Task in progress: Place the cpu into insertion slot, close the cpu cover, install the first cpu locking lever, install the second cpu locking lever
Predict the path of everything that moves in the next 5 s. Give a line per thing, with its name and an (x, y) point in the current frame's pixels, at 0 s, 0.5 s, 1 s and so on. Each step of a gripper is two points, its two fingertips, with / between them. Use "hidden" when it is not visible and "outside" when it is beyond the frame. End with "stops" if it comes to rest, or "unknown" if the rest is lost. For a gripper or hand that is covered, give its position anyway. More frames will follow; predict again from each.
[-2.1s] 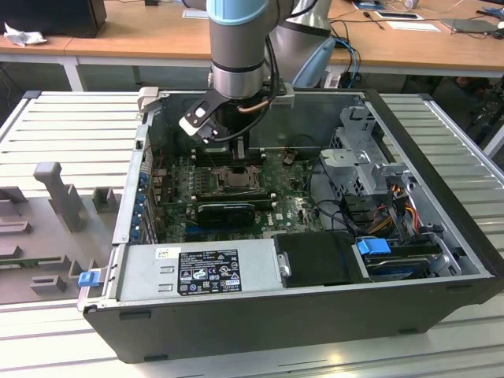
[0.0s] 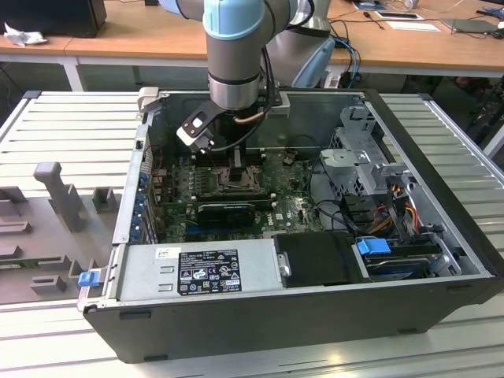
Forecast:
gripper: (236, 180)/(236, 180) (236, 178)/(236, 177) (238, 178)/(238, 177) (239, 177)/(239, 176) (239, 176)/(239, 175) (239, 171)/(239, 171) (240, 165)/(240, 165) (240, 158)/(240, 158) (241, 153)/(240, 153) stops

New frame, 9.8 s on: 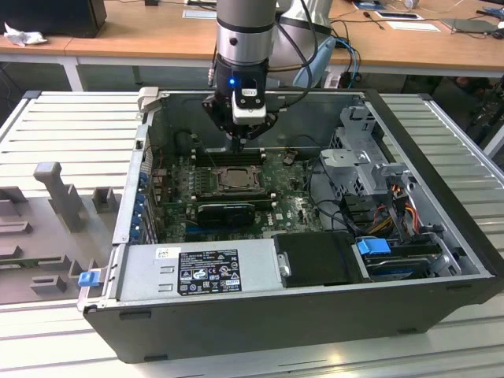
gripper: (238, 152)/(237, 152) (237, 152)/(237, 152) (237, 153)/(237, 152) (237, 153)/(236, 153) (236, 153)/(236, 153) (232, 154)/(232, 154) (218, 155)/(218, 155) (204, 156)/(204, 156) (197, 157)/(197, 157) (196, 152)/(195, 152) (196, 149)/(195, 149)

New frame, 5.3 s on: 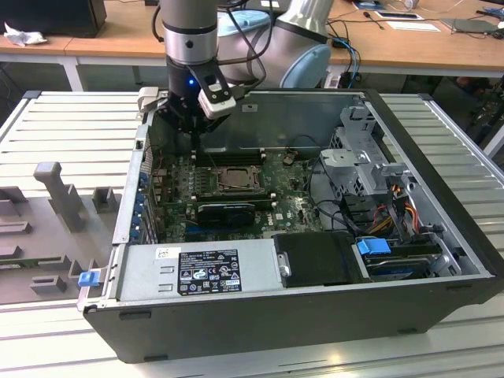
metal CPU locking lever: (211, 158) (212, 158) (212, 157) (213, 157) (214, 156) (215, 156) (217, 156) (219, 155) (223, 156) (228, 157) (228, 157)
gripper: (197, 149)/(197, 149) (198, 148)/(197, 148) (200, 148)/(199, 148) (203, 148)/(203, 148) (206, 148)/(206, 148) (208, 148)/(208, 148) (211, 148)/(211, 148) (213, 148)/(213, 148) (218, 148)/(217, 148) (224, 148)/(224, 148) (224, 149)/(224, 149)

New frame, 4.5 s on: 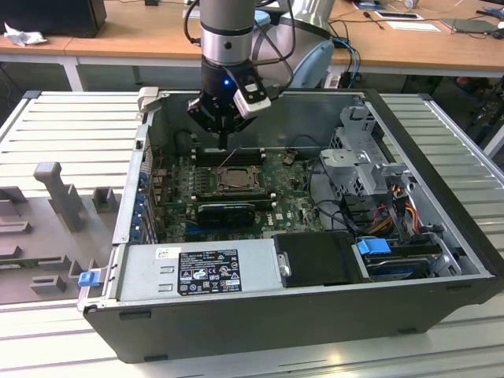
metal CPU locking lever: (228, 157) (228, 157) (228, 157) (228, 157) (230, 158) (232, 159) (234, 160) (235, 162) (236, 163) stops
gripper: (224, 148)/(224, 148) (224, 149)/(224, 149) (225, 151)/(225, 151) (228, 151)/(228, 151) (232, 151)/(232, 151) (236, 153)/(236, 153) (238, 157)/(238, 157) (241, 158)/(240, 158) (242, 160)/(242, 160) (243, 162)/(243, 162) (244, 164)/(244, 164)

